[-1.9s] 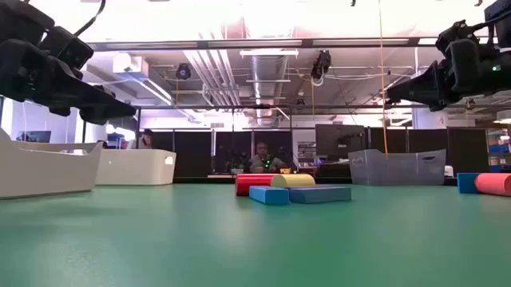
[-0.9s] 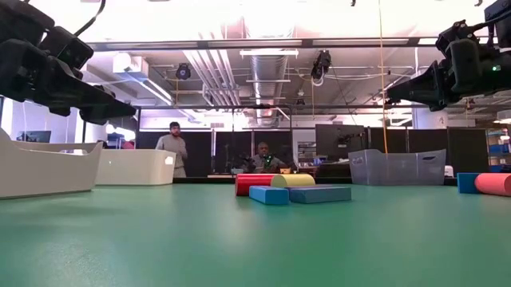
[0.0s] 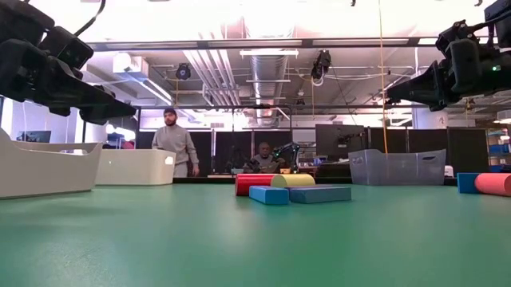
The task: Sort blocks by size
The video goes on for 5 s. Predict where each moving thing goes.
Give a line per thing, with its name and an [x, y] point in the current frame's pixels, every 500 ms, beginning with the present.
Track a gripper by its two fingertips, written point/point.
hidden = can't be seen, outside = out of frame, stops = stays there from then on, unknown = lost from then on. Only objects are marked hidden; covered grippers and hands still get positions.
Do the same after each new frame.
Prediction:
left gripper: [136, 112]/[133, 109] [136, 112]/[133, 109] [136, 112]/[133, 109] [136, 112]/[133, 109] [136, 112]/[133, 109] [134, 112]/[132, 108] [73, 22]/[104, 70] [104, 3]/[135, 8] [170, 32]/[183, 64] [227, 87]/[227, 107] [260, 145]/[252, 151]
right gripper: [386, 93]/[388, 91] [386, 93]/[388, 91] [386, 93]/[388, 91] [386, 93]/[388, 91] [386, 94]/[388, 91] [398, 14]/[401, 13] [369, 65]/[371, 62] [350, 36]/[352, 34] [329, 69]/[332, 67] [344, 93]/[347, 92] [352, 113]/[355, 113]

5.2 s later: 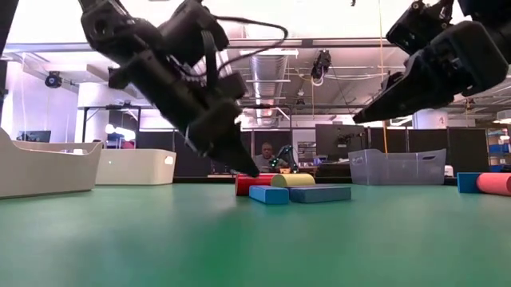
red cylinder block: [257, 185] [258, 185] [171, 160] [71, 132] [31, 141] hidden hidden hidden hidden hidden hidden
pale yellow cylinder block: [293, 184] [294, 184] [290, 184] [284, 184] [283, 184] [283, 184] [283, 184] [283, 184] [283, 184] [284, 184] [280, 166]
left gripper: [258, 175]/[251, 173] [256, 192]/[251, 188] [170, 169]/[166, 163] [72, 140]/[69, 132] [43, 150]/[31, 144] [47, 162]/[26, 157] [80, 138]/[55, 136] [187, 81]/[168, 89] [275, 137]/[254, 141] [292, 178]/[271, 175] [282, 172]/[271, 168]
right gripper: [353, 120]/[355, 120] [353, 122]/[356, 122] [350, 118]/[354, 118] [347, 112]/[351, 113] [347, 110]/[350, 111] [346, 109]/[349, 110] [347, 110]/[350, 111] [350, 117]/[354, 118] [351, 120]/[359, 123] stops

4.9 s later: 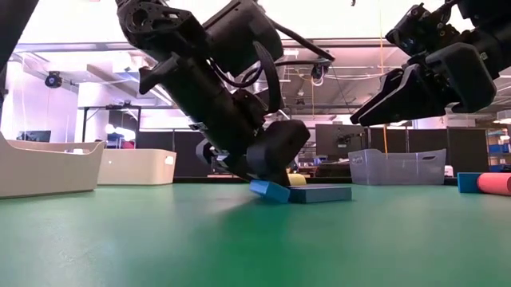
pale yellow cylinder block: [284, 184] [267, 116] [117, 103] [40, 129] hidden hidden hidden hidden hidden hidden hidden
light blue rectangular block: [270, 191] [259, 194] stops
left gripper: [288, 191]/[275, 188] [264, 120]/[257, 115] [111, 105]/[108, 98] [41, 142]/[34, 134] [50, 168]/[34, 163] [52, 156]/[36, 154] [65, 61]/[46, 69] outside outside outside outside
right gripper: [350, 120]/[359, 123] [353, 124]/[362, 128] [355, 127]/[364, 131] [355, 128]/[364, 132] [355, 128]/[364, 132] [355, 127]/[364, 131] [354, 126]/[363, 130] [355, 125]/[364, 127] [356, 123]/[366, 124] [357, 120]/[369, 120] [358, 117]/[372, 116]

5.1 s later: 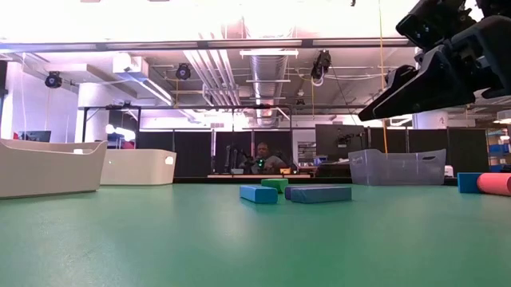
left gripper: outside outside [67, 105]/[55, 96] [50, 155]/[37, 150] outside outside outside outside outside outside outside
right gripper: [358, 116]/[372, 115] [357, 114]/[372, 113] [359, 114]/[375, 112] [363, 116]/[381, 113] [365, 117]/[385, 114] [366, 118]/[387, 114] [367, 118]/[390, 114] [362, 109]/[386, 105] stops

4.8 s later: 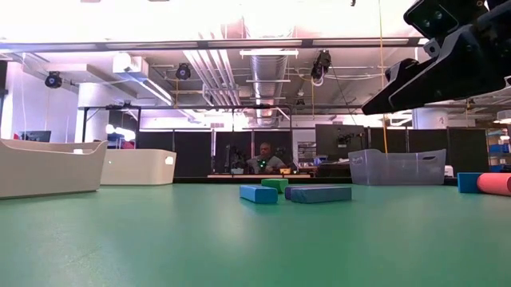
tan wooden block: hidden hidden [75, 90] [32, 146] hidden hidden hidden hidden hidden hidden hidden
left gripper: outside outside [92, 96]/[81, 88] [44, 156]/[28, 148] [42, 170]/[18, 161] [43, 110]/[29, 102] outside outside outside outside outside

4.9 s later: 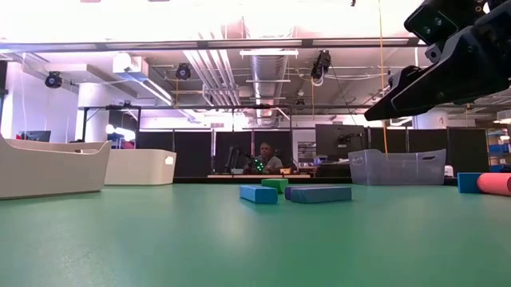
teal blue block: hidden hidden [2, 11] [69, 92] [44, 140] hidden hidden hidden hidden hidden hidden
left gripper: outside outside [14, 10]/[6, 4] [87, 95]/[76, 86] [58, 146]/[39, 140] [58, 165]/[37, 160] [94, 114]/[72, 110] [171, 37]/[156, 50] [190, 57]/[172, 68] [190, 66]/[171, 75] [190, 66]/[172, 75]
right gripper: [364, 116]/[390, 112] [364, 115]/[390, 110] [363, 114]/[389, 109] [369, 123]/[393, 118] [374, 129]/[396, 123] [375, 129]/[397, 124] [389, 136]/[399, 133] [476, 155]/[489, 151] [490, 172]/[509, 169] [492, 184]/[504, 180] [497, 195]/[495, 188]

